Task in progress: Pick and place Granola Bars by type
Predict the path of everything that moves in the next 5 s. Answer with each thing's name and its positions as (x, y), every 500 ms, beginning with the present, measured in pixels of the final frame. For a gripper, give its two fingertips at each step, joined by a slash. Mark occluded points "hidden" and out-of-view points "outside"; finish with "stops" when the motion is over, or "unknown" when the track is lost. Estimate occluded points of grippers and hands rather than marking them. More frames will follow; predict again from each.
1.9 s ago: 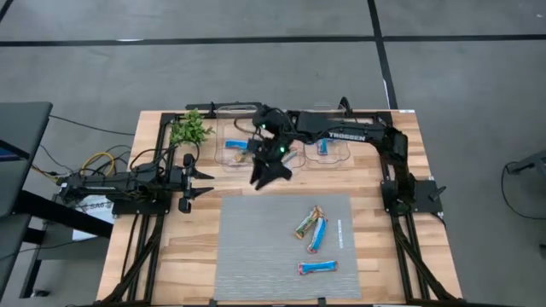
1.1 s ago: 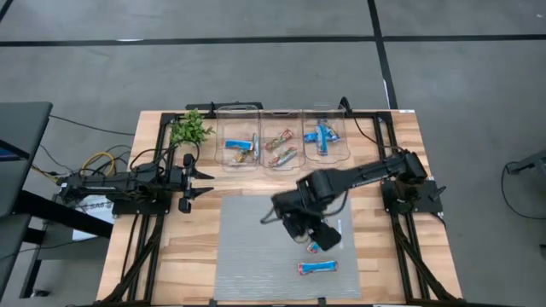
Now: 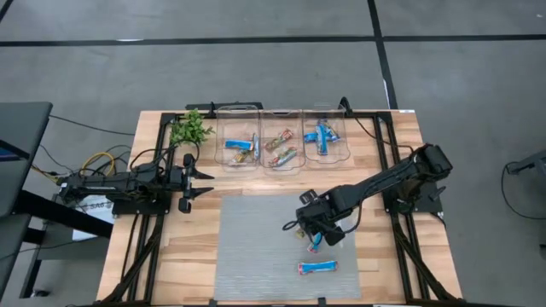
gold granola bar: (309, 222) (309, 222) (310, 222) (305, 223) (291, 231) (269, 219) (249, 180) (247, 148) (247, 127) (238, 137) (239, 154)
robot's right gripper: (317, 227)/(311, 218) (313, 224)/(308, 216) (313, 223)/(309, 216) (307, 223)/(306, 221) (295, 232)/(294, 230) (274, 222)/(273, 221) (250, 182)/(250, 181) (249, 140)/(249, 140) (254, 128)/(254, 128) (242, 138)/(243, 137) (246, 154)/(247, 153)

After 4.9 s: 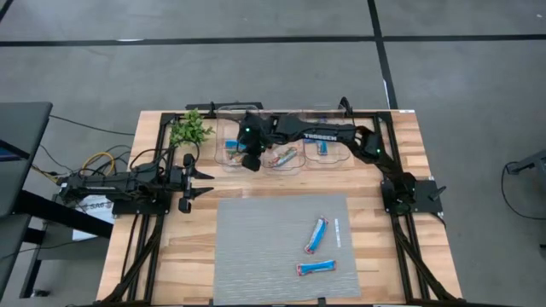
blue and red granola bar: (317, 235) (317, 235) (317, 235) (317, 235) (317, 235) (317, 235) (317, 235) (316, 236) (315, 236) (307, 226) (289, 200)
robot's right gripper: (246, 152)/(246, 151) (246, 152)/(247, 148) (239, 157)/(241, 150) (249, 164)/(250, 156) (283, 192)/(282, 184) (316, 226)/(312, 217) (325, 236)/(318, 227) (322, 235)/(315, 228) (320, 236)/(316, 232) (314, 232)/(313, 230) (285, 207)/(285, 205)

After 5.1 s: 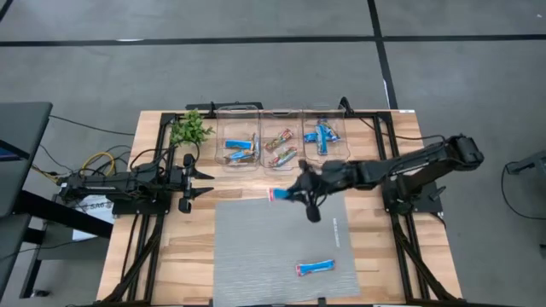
blue and red granola bar: (286, 194) (284, 179) (286, 148) (288, 127) (284, 141) (281, 154) (282, 160) stops
robot's right gripper: (282, 199)/(282, 196) (281, 183)/(281, 181) (285, 140)/(286, 138) (287, 132)/(288, 130) (287, 147)/(288, 145) (285, 156)/(287, 151) (281, 151)/(284, 143) (285, 138)/(287, 130) (294, 153)/(295, 145) (300, 211)/(297, 201) (326, 258)/(319, 248)

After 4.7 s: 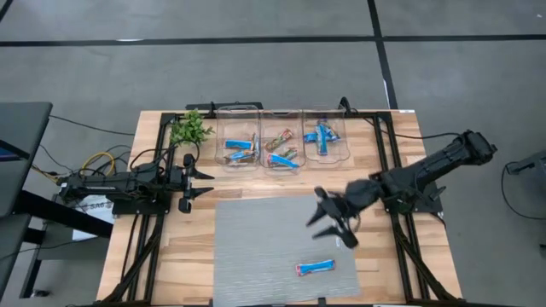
blue and red granola bar: (316, 268) (316, 268) (316, 268) (315, 268) (311, 265) (294, 252) (277, 239) (265, 207) (263, 177) (270, 132) (278, 113)
robot's right gripper: (312, 236)/(307, 226) (327, 255)/(321, 246) (326, 264)/(322, 254) (328, 271)/(323, 258) (327, 268)/(323, 258) (322, 266)/(321, 262) (296, 261)/(294, 257) (275, 219)/(274, 215) (270, 196)/(270, 192) (274, 145)/(275, 142) (283, 123)/(285, 120)

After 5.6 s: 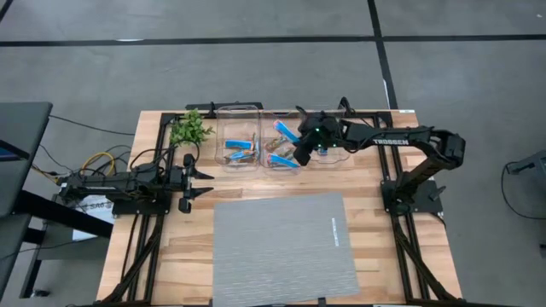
blue and red granola bar: (288, 133) (286, 146) (285, 151) stops
robot's right gripper: (294, 144)/(295, 141) (291, 155)/(294, 149) (285, 151)/(290, 140) (313, 168)/(315, 157) (330, 188)/(329, 176) (337, 196)/(334, 183) stops

